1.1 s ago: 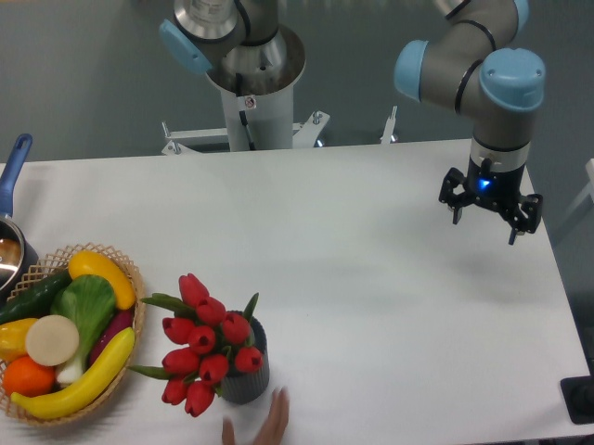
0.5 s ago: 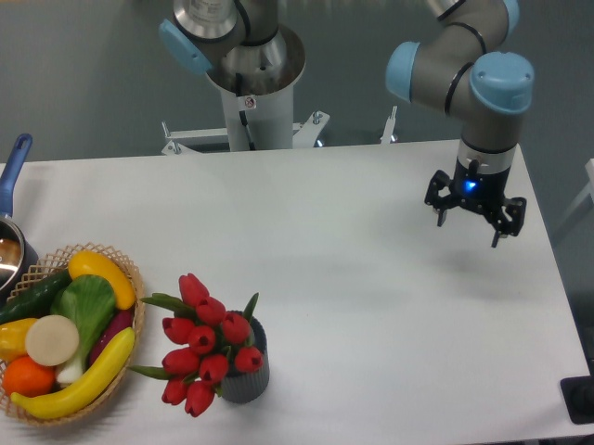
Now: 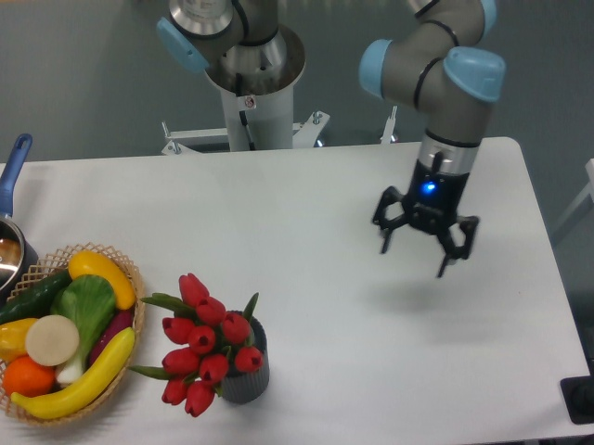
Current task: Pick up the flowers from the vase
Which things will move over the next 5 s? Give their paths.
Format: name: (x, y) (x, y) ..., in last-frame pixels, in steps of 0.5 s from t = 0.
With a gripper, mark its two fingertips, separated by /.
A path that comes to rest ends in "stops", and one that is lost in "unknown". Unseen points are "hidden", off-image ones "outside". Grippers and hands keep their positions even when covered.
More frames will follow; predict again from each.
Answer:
red tulip bouquet: (208, 345) (208, 345) (208, 345) (201, 343) (194, 341) (193, 334) (195, 324) (189, 305) (213, 274) (293, 225) (421, 248)
gripper: (438, 273)/(385, 251) (340, 307)/(292, 272) (281, 334)/(239, 289) (263, 361)/(224, 312) (227, 368)/(193, 318) (205, 351)/(204, 349) (214, 337)/(213, 335) (185, 318)/(183, 316) (210, 303)/(208, 301) (282, 260)/(280, 258) (427, 270)/(423, 269)

